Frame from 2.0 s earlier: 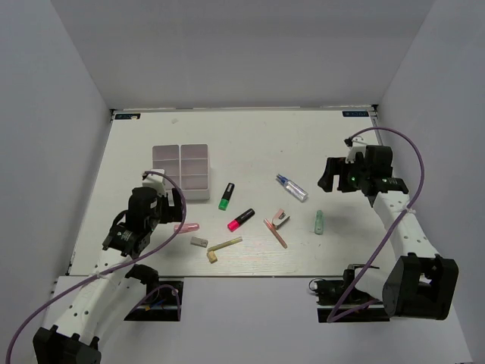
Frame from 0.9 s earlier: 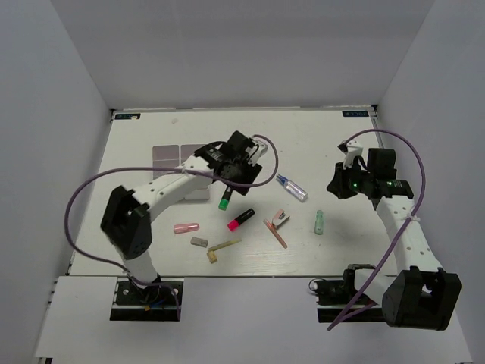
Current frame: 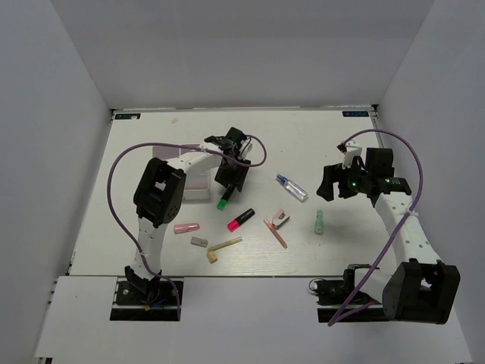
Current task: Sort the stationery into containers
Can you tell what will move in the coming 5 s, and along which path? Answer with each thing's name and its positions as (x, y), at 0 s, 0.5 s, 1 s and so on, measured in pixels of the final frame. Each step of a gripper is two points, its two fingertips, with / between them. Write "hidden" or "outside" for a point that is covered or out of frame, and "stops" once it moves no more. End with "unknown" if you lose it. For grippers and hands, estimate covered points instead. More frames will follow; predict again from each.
green-capped black highlighter: (226, 196) (226, 197) (226, 197) (226, 197) (226, 194) (221, 173) (196, 152) hidden hidden hidden hidden
robot's left gripper: (228, 186)/(241, 190) (225, 186)/(237, 189) (227, 189)/(237, 192) (227, 190)/(234, 193) (227, 191)/(233, 194) (224, 158)/(231, 159) (191, 133)/(198, 135) (158, 130)/(166, 131) (159, 129)/(166, 130) (160, 132)/(167, 132) (161, 139)/(169, 139)
robot's right gripper: (318, 192)/(338, 186) (318, 192)/(338, 186) (318, 192)/(338, 186) (318, 192)/(337, 186) (327, 190)/(327, 190) (326, 190)/(326, 190) stops

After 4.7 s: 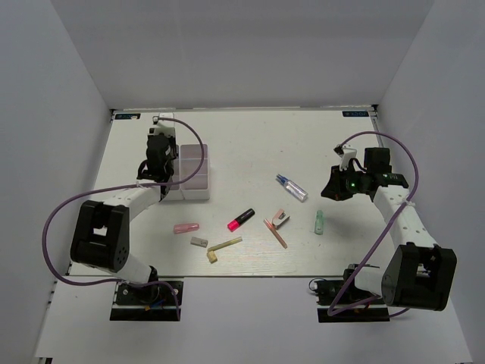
pink-capped black highlighter: (241, 220) (241, 220) (241, 220) (241, 220) (241, 220) (241, 220) (238, 217) (216, 195) (187, 161) hidden hidden
robot's left gripper: (160, 136)/(168, 136) (154, 142)/(176, 142) (192, 118)/(196, 119) (239, 214)/(253, 223) (239, 214)/(252, 225) (240, 211)/(251, 221) (243, 212)/(248, 216) (215, 174)/(221, 176) (170, 140)/(177, 140) (159, 130)/(167, 130) (159, 129)/(166, 128)

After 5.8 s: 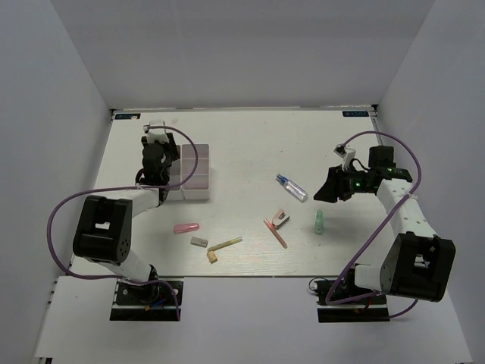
clear bottle with blue cap: (293, 188) (293, 188) (293, 188) (293, 188) (293, 188) (286, 182) (259, 144) (217, 137) (199, 135) (193, 135) (194, 137)
robot's left gripper: (158, 141)/(171, 140) (163, 125)/(172, 124) (173, 197)/(196, 196) (170, 214)/(193, 214) (169, 216)/(192, 216) (168, 218)/(190, 218) (167, 219)/(190, 219) stops
robot's right gripper: (314, 197)/(321, 194) (312, 184)/(322, 180) (291, 171)/(300, 160) (289, 194)/(296, 181) (289, 196)/(295, 186) (290, 195)/(294, 189) (257, 144)/(261, 138) (209, 139)/(211, 133) (188, 140)/(190, 134) (188, 138)/(189, 132) (190, 143)/(191, 137)

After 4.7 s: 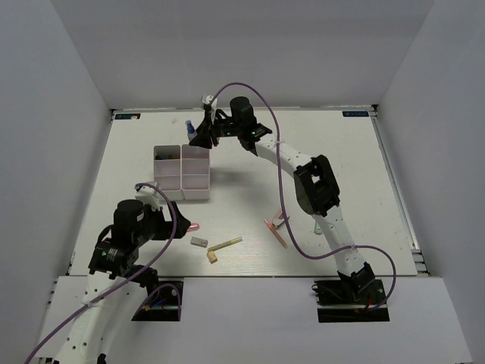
clear bottle with blue cap: (193, 136) (194, 137) (197, 143) (201, 150) stops
translucent pink case: (186, 228) (186, 228) (186, 228) (186, 228) (186, 228) (186, 228) (186, 228) (185, 224) (183, 201) (177, 188) hidden
robot's left gripper: (167, 222)/(189, 222) (167, 222)/(189, 222) (167, 223)/(189, 222) (171, 230)/(184, 225) (167, 241)/(182, 225) (177, 238)/(184, 225) (179, 235)/(184, 222) (179, 235)/(181, 228) (179, 192)/(186, 190) (172, 176)/(179, 177) (165, 147)/(173, 148)
robot's right gripper: (189, 142)/(190, 136) (190, 144)/(191, 138) (190, 147)/(193, 138) (214, 139)/(224, 121) (282, 196)/(282, 196) (290, 195)/(299, 188) (290, 194)/(299, 187) (291, 194)/(300, 187) (291, 193)/(300, 187) (291, 195)/(299, 189) (292, 197)/(300, 191)

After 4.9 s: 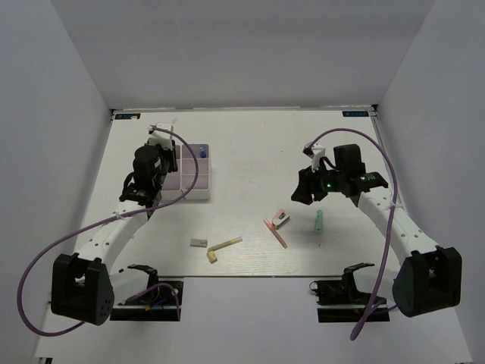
translucent green case: (319, 222) (319, 222) (319, 222) (319, 222) (319, 222) (319, 222) (319, 222) (319, 222) (319, 222) (318, 221) (278, 162)
robot's left gripper: (166, 149)/(174, 149) (163, 147)/(171, 148) (165, 154)/(172, 155) (165, 156)/(172, 157) (165, 152)/(166, 152) (177, 187)/(200, 187) (170, 204)/(193, 203) (169, 202)/(192, 201) (167, 201)/(191, 200) (166, 200)/(190, 199) (162, 200)/(186, 199)
robot's right gripper: (292, 197)/(300, 191) (293, 196)/(301, 191) (293, 196)/(301, 191) (293, 196)/(302, 191) (298, 193)/(300, 193) (308, 207)/(327, 200) (309, 223)/(331, 221) (316, 226)/(336, 227) (318, 230)/(324, 230) (315, 229)/(321, 229) (277, 170)/(281, 167)

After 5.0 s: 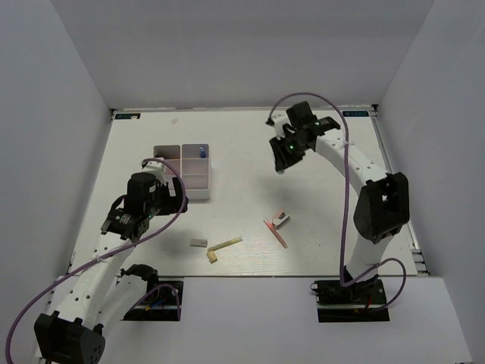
translucent green case: (279, 162) (216, 154) (176, 149) (168, 150) (171, 161) (170, 162) (172, 167) (173, 168) hidden hidden hidden
robot's left gripper: (162, 200)/(186, 199) (130, 200)/(156, 193) (124, 201)/(150, 192) (123, 201)/(149, 191) (122, 201)/(149, 191) (122, 201)/(148, 191) (122, 201)/(148, 191) (122, 201)/(148, 191) (152, 196)/(153, 196) (182, 219)/(194, 215) (182, 251)/(191, 240)
robot's right gripper: (276, 170)/(281, 167) (215, 162)/(216, 157) (173, 158)/(173, 153) (165, 155)/(165, 150) (169, 166)/(170, 160) (169, 166)/(169, 161) (171, 172)/(172, 165) (171, 173)/(172, 163) (169, 142)/(169, 141) (263, 197)/(264, 196) (284, 218)/(298, 205)

